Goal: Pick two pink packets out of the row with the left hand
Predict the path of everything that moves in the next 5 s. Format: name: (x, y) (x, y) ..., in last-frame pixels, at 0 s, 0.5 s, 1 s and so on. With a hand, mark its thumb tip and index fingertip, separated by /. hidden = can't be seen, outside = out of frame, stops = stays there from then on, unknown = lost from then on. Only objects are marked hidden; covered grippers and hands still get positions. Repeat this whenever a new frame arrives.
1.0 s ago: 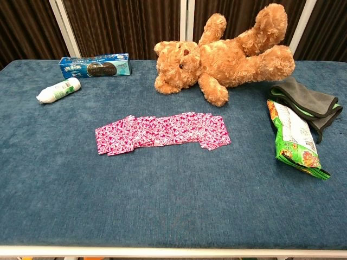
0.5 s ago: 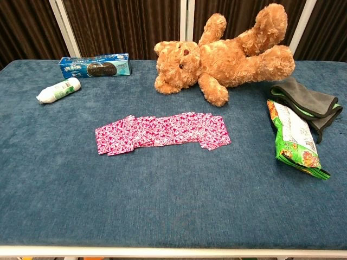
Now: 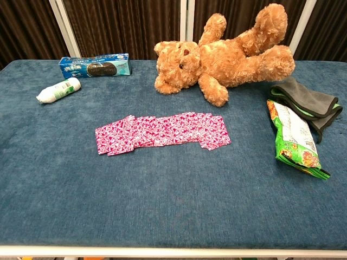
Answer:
pink patterned packet: (109, 138) (109, 138) (109, 138) (109, 138) (107, 138) (78, 126) (63, 120) stops
pink patterned packet: (119, 139) (119, 139) (119, 139) (119, 139) (119, 139) (117, 139) (117, 139) (116, 139) (115, 141) (99, 160) (83, 175)
left robot hand: outside (24, 134)/(61, 106) (58, 143)/(90, 122) (81, 148)/(112, 131) (83, 154)/(112, 136) (54, 144)/(84, 127) (51, 135)/(79, 119) (72, 140)/(101, 122) (85, 151)/(113, 134) (68, 172)/(102, 152) (42, 177)/(81, 158)

